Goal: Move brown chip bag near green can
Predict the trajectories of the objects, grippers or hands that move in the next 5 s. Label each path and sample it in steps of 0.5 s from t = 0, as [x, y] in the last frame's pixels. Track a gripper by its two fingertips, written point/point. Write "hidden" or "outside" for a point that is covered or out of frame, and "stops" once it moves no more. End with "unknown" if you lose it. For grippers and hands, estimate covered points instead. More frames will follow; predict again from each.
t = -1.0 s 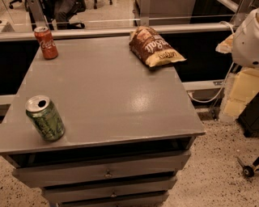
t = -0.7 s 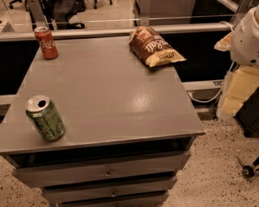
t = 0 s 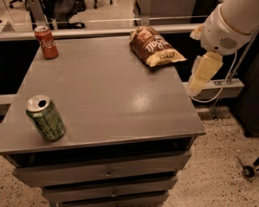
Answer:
brown chip bag: [154, 48] [154, 48] [154, 48] [154, 48] [154, 48] [154, 48] [153, 47] [152, 45] [151, 44] [150, 41] [142, 37]
robot gripper: [191, 93]/[192, 36] [180, 86]/[183, 31] [165, 77]/[174, 30] [149, 68]/[165, 29] [136, 61]/[158, 32] [133, 61]/[156, 35] [135, 57]/[155, 38] [141, 53]/[153, 39] [146, 48]/[152, 41] [147, 39]/[152, 33] [141, 34]/[145, 27]

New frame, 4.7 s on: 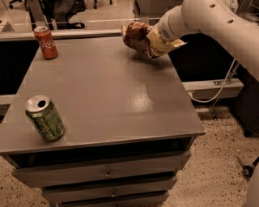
brown chip bag: [149, 40] [138, 35] [127, 36] [116, 40] [105, 44] [100, 52] [94, 60] [85, 68] [77, 76] [75, 82] [74, 90]
robot gripper: [148, 36]/[152, 31] [138, 32]/[142, 26] [128, 33]/[132, 26] [118, 36]/[123, 29] [108, 39]/[113, 32] [102, 47]/[107, 40] [96, 55]/[101, 48] [88, 64]/[93, 56] [82, 71]/[87, 63] [80, 77]/[85, 69] [75, 85]/[88, 69]

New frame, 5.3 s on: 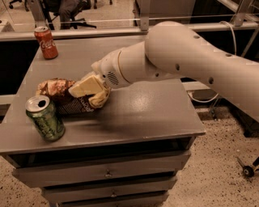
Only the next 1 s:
robot gripper: [70, 91]/[91, 67] [70, 98]/[102, 62] [79, 91]/[110, 53]

